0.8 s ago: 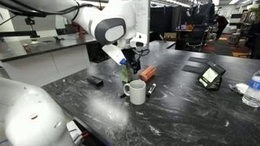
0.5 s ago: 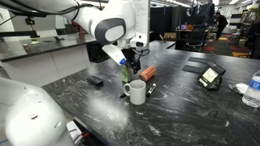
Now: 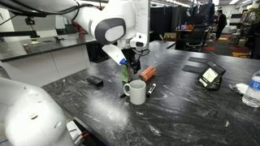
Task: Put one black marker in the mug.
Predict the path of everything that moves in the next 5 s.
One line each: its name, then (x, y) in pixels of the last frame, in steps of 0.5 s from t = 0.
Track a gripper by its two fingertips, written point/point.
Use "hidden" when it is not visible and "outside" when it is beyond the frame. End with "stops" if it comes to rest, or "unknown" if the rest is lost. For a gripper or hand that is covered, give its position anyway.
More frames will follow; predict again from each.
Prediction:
robot gripper: (126, 69)/(135, 73) (131, 66)/(142, 70) (133, 68)/(147, 71) (135, 70)/(151, 72) (137, 72)/(153, 73) (138, 73)/(155, 75) (140, 75)/(157, 76) (142, 79)/(157, 81) (144, 82)/(158, 84) (145, 86)/(160, 88) (149, 86)/(155, 87)

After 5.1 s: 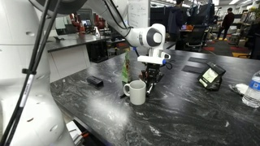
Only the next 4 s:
black marker with white label: (150, 90) (149, 89) (149, 79) (146, 77) (143, 75) (140, 74) (140, 80) (143, 83) (143, 85)
light gray mug: (137, 92) (134, 93) (134, 93) (134, 93) (134, 93) (134, 93) (136, 92) (141, 89) (141, 89)
robot gripper: (150, 86)/(154, 87) (150, 85)/(154, 85) (151, 75)/(154, 76) (149, 72)/(152, 73) (146, 69)/(150, 70) (144, 68)/(148, 69) (144, 74)/(147, 75) (144, 76)/(149, 78) (141, 75)/(152, 79)

